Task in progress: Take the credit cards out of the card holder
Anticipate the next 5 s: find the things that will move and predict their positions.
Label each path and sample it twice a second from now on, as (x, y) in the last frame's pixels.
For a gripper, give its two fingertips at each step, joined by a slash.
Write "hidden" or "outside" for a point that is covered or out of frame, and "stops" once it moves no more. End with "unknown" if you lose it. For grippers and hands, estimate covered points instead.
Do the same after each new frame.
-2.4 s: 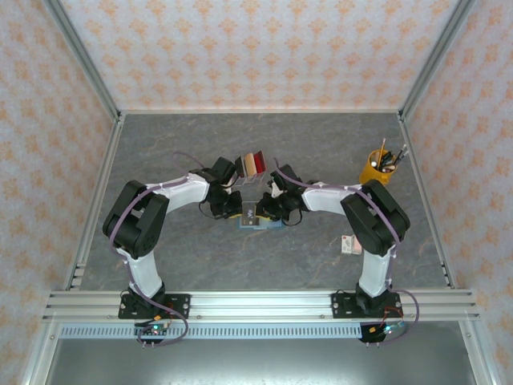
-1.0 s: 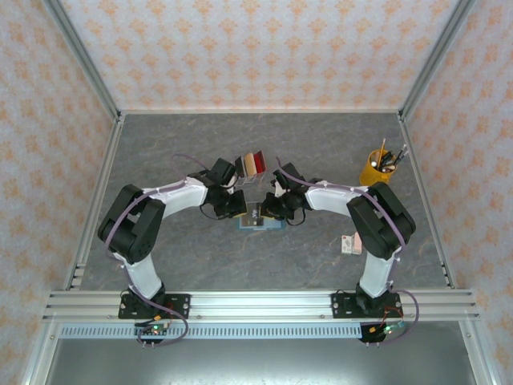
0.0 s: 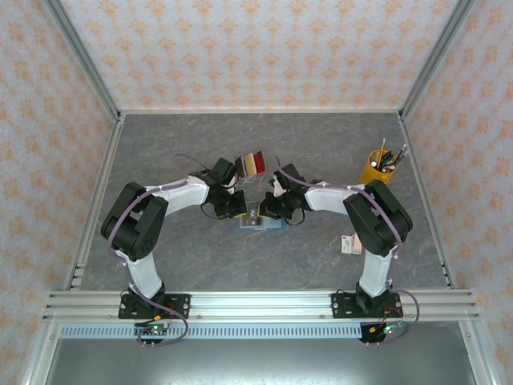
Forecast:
black VIP card: (254, 213) (257, 202) (259, 191) (253, 183) (244, 175) (235, 168) stops
robot's left gripper: (243, 214)/(244, 214) (240, 209)/(250, 205) (245, 194)/(258, 182) (257, 180)/(260, 176) (249, 175)/(249, 175) (229, 160)/(230, 160) (234, 158)/(235, 158) (238, 158)/(238, 158) (235, 162)/(239, 161) (225, 156)/(239, 154) (175, 190)/(204, 181)
robot's right gripper: (260, 214)/(261, 214) (270, 208)/(270, 208) (269, 190)/(269, 190) (265, 184)/(265, 185) (267, 182)/(276, 189) (281, 183)/(304, 193) (286, 188)/(310, 197) (286, 191)/(310, 200) (286, 192)/(310, 201) (286, 195)/(308, 203) (252, 206)/(272, 206)

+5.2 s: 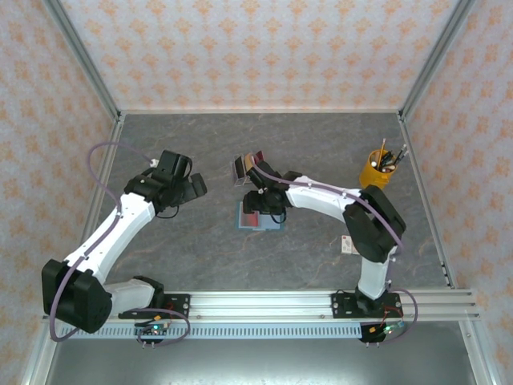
robot's left gripper: (169, 198)/(198, 187) (181, 204)/(208, 192) (205, 210)/(222, 201) (232, 216)/(240, 213) (241, 214)/(247, 211) (241, 217)/(246, 215) (241, 217)/(246, 215) (241, 218)/(247, 216) (243, 219)/(249, 217) (245, 217)/(249, 216) (249, 216)/(253, 214)
robot's right gripper: (249, 209)/(266, 209) (255, 212)/(270, 211) (257, 212)/(267, 211) (257, 213)/(266, 212) (257, 213)/(266, 212) (257, 212)/(265, 212) (257, 212)/(265, 212) (257, 212)/(266, 212) (257, 212)/(265, 213) (257, 211)/(265, 212) (260, 206)/(269, 208)

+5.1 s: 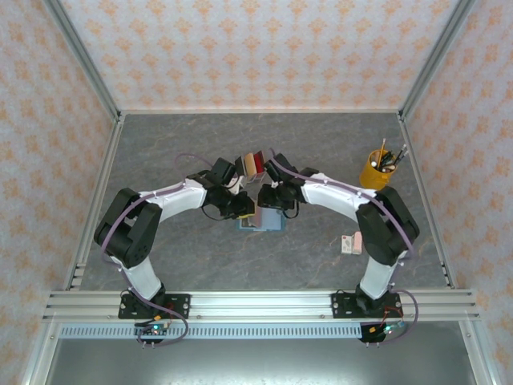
red VIP card: (256, 213) (260, 214) (264, 215) stops
robot's left gripper: (251, 215)/(254, 213) (260, 216)/(265, 214) (258, 204)/(264, 202) (245, 208)/(251, 205) (250, 211)/(254, 209) (254, 213)/(259, 210) stops
robot's right gripper: (262, 203)/(271, 204) (285, 196)/(295, 198) (284, 195)/(293, 197) (270, 206)/(276, 207) (268, 213)/(273, 214) (270, 214)/(275, 215) (270, 213)/(275, 215) (270, 212)/(274, 214) (270, 211)/(274, 213) (275, 212)/(280, 213) (275, 215)/(279, 216)

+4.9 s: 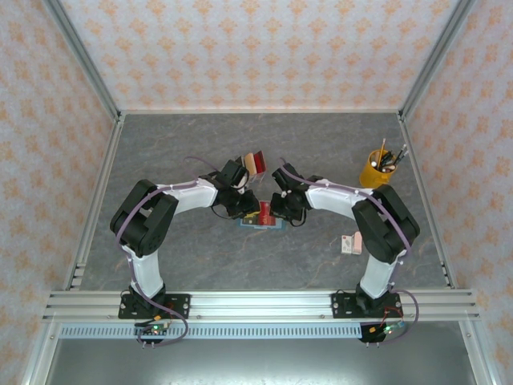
red VIP card: (267, 213) (268, 213) (268, 213) (268, 213) (264, 208) (246, 193) (248, 179) (247, 174) (250, 170) (260, 159) (260, 161)
robot's left gripper: (255, 213)/(258, 212) (257, 212)/(260, 210) (257, 212)/(263, 209) (260, 211)/(264, 209) (260, 204)/(260, 204) (241, 191)/(241, 191) (241, 177)/(241, 177) (241, 169)/(241, 169) (224, 181)/(233, 174) (181, 203)/(209, 193) (173, 210)/(202, 202)
robot's right gripper: (274, 215)/(278, 216) (275, 214)/(279, 215) (275, 214)/(279, 215) (275, 214)/(278, 215) (275, 214)/(278, 215) (271, 211)/(278, 213) (256, 173)/(267, 184) (251, 168)/(254, 174) (259, 171)/(259, 171) (266, 156)/(266, 156) (264, 154)/(264, 154)

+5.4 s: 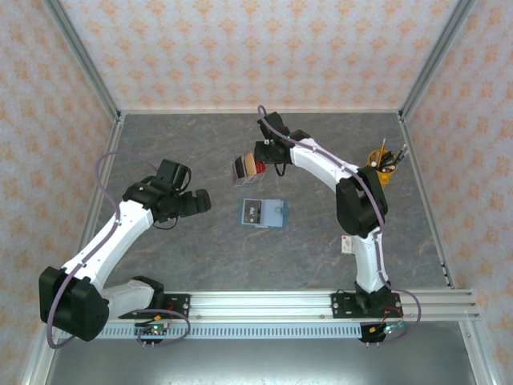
robot's left gripper: (175, 211)/(204, 204) (191, 218)/(216, 208) (212, 215)/(237, 205) (227, 208)/(243, 200) (242, 205)/(248, 202) (241, 208)/(245, 206) (239, 210)/(242, 209) stops
robot's right gripper: (260, 156)/(268, 156) (270, 187)/(284, 188) (267, 209)/(279, 211) (258, 208)/(264, 210) (260, 208)/(263, 210) (257, 207)/(261, 209) (259, 208)/(262, 209) (259, 209)/(261, 210) (261, 210)/(261, 210) (263, 211)/(264, 212) (259, 213)/(262, 214)

